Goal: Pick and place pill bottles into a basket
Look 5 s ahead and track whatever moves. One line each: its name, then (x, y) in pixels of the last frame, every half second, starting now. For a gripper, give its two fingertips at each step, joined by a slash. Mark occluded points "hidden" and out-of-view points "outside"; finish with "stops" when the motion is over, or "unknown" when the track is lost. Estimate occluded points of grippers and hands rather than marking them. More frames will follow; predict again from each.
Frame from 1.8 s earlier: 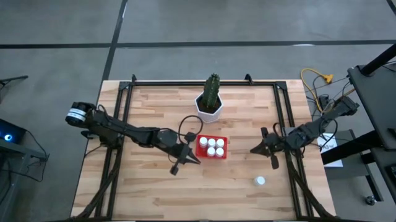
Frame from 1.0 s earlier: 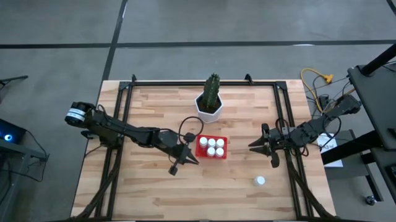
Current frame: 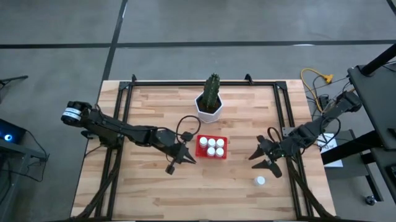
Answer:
robot's left gripper: (196, 162)/(196, 162) (196, 162)/(196, 162) (196, 162)/(196, 162) (196, 162)/(196, 162) (195, 162)/(195, 162) (186, 150)/(186, 150) (182, 144)/(182, 144) stops
robot's right gripper: (252, 167)/(249, 160) (260, 177)/(256, 170) (261, 177)/(257, 169) (260, 180)/(255, 172) (260, 180)/(255, 172) (258, 177)/(253, 169) (257, 177)/(253, 169) (255, 173)/(251, 165) (254, 171)/(249, 158) (259, 180)/(252, 166) (261, 181)/(253, 170)

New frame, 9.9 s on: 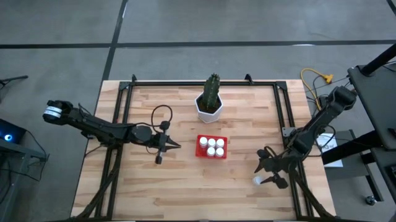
robot's right gripper: (260, 183)/(255, 173) (258, 184)/(253, 174) (258, 184)/(253, 174) (259, 182)/(255, 172) (263, 180)/(260, 170) (263, 182)/(258, 173) (265, 180)/(259, 170) stops

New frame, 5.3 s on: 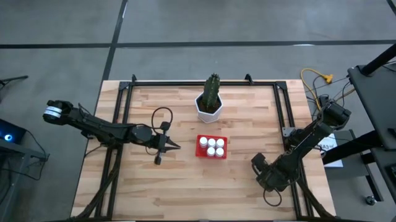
white pill bottle: hidden hidden (252, 174) (240, 167) (227, 156) (221, 151) (219, 150) (217, 151) stops
robot's left gripper: (181, 147)/(181, 147) (181, 147)/(181, 147) (182, 145)/(182, 146) (182, 145)/(180, 150) (186, 143)/(183, 153) (201, 142)/(197, 150) (209, 151)/(205, 155) (212, 151)/(209, 154) (214, 149)/(211, 152) (214, 149)/(211, 153) (220, 146)/(216, 150)
robot's right gripper: (265, 177)/(260, 171) (266, 176)/(261, 170) (260, 176)/(256, 170) (241, 169)/(238, 162) (227, 158)/(226, 150) (224, 153)/(223, 145) (221, 153)/(220, 145) (219, 155)/(218, 147) (217, 154)/(216, 146) stops

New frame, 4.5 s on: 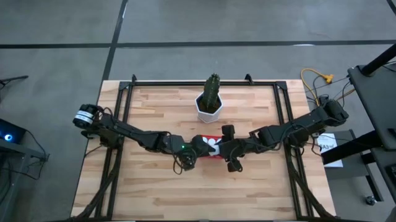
white pill bottle: (215, 150) (215, 150) (215, 150) (214, 150) (214, 150) (214, 150) (214, 150) (213, 148) (212, 148) (209, 145) (204, 140)
robot's left gripper: (214, 149)/(210, 153) (220, 147)/(216, 150) (219, 145)/(215, 149) (218, 148)/(214, 151) (218, 148)/(214, 152) (217, 148)/(214, 151) (216, 149)/(214, 151) (216, 147)/(214, 150) (215, 147)/(213, 149) (213, 145)/(211, 148) (204, 139)/(201, 142)

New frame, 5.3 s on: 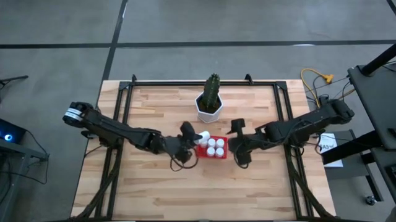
white pill bottle: (201, 138) (197, 133) (195, 137) (198, 142) (199, 145) (200, 147) (201, 148) (202, 148) stops
robot's left gripper: (201, 136)/(199, 140) (192, 125)/(193, 132) (192, 130)/(191, 138) (197, 136)/(196, 143) (199, 141)/(198, 147) (202, 143)/(200, 149) (204, 144)/(202, 150) (203, 144)/(201, 150) (204, 145)/(202, 151) stops
robot's right gripper: (229, 149)/(227, 135) (234, 117)/(240, 104) (241, 129)/(243, 114) (243, 134)/(244, 119) stops

